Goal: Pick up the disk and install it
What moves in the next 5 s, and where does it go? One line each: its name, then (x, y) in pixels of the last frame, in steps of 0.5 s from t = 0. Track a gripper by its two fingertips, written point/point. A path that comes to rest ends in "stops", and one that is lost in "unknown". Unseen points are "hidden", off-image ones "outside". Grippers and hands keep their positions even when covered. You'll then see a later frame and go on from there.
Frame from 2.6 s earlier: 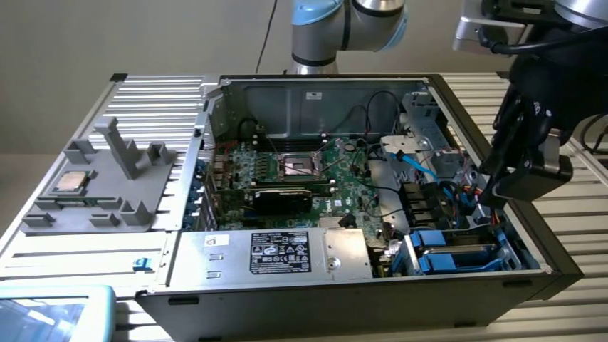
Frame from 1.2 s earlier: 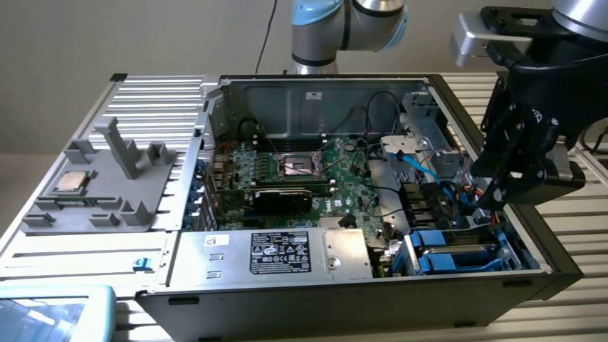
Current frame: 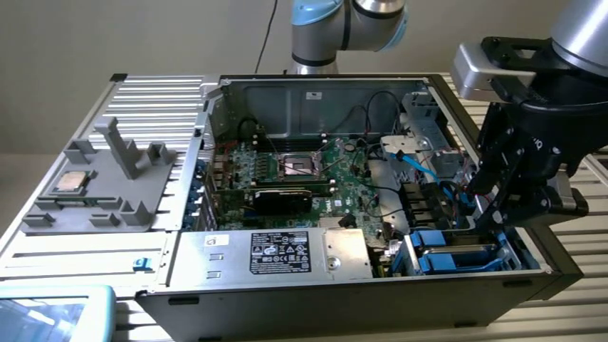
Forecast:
gripper: (478, 192)/(489, 222) (478, 194)/(490, 225) (481, 195)/(496, 226) (480, 198)/(497, 228) (479, 201)/(496, 232) (478, 206)/(496, 235) (481, 211)/(496, 235) (488, 210)/(503, 234) (487, 214)/(502, 237) (481, 212)/(496, 236) (478, 212)/(493, 236)

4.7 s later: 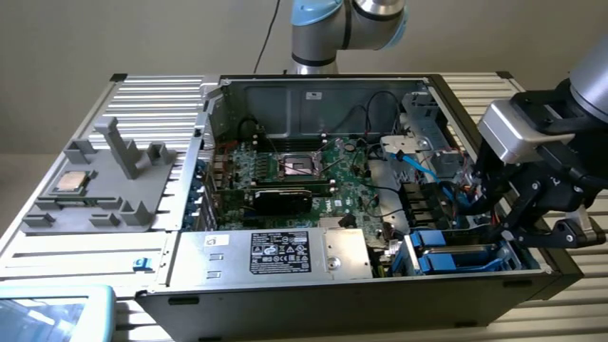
gripper: (479, 211)/(494, 235) (477, 212)/(492, 236) (475, 213)/(491, 237) (476, 213)/(492, 236) (475, 212)/(490, 236) (475, 213)/(491, 237) (475, 213)/(490, 237) (473, 213)/(488, 237) (473, 213)/(487, 237) (476, 221)/(482, 230) (478, 223)/(481, 228)

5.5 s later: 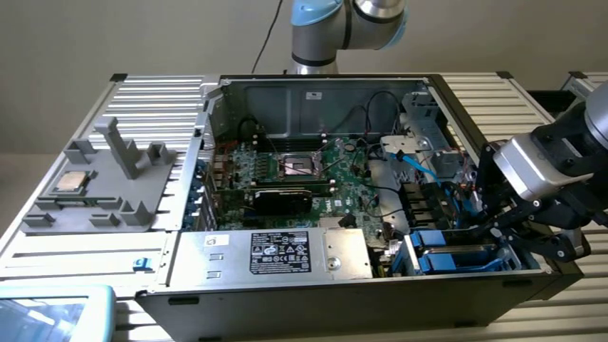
gripper: (478, 223)/(481, 228) (478, 223)/(481, 228) (479, 226)/(482, 231) (482, 225)/(485, 230) (482, 214)/(486, 219) (482, 210)/(486, 214) (481, 208)/(485, 213) (481, 207)/(484, 212) (479, 207)/(482, 211) (476, 206)/(480, 211) (479, 211)/(482, 216)

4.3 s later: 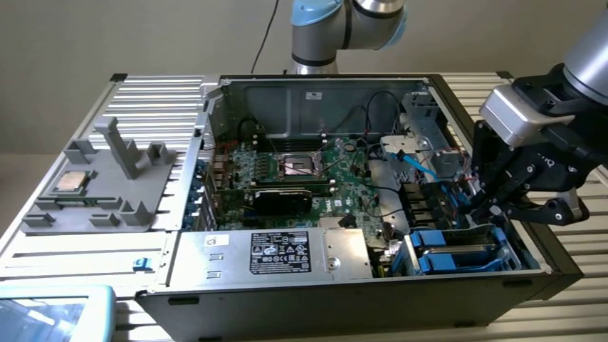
gripper: (477, 207)/(481, 211) (477, 208)/(480, 212) (482, 217)/(485, 221) stops

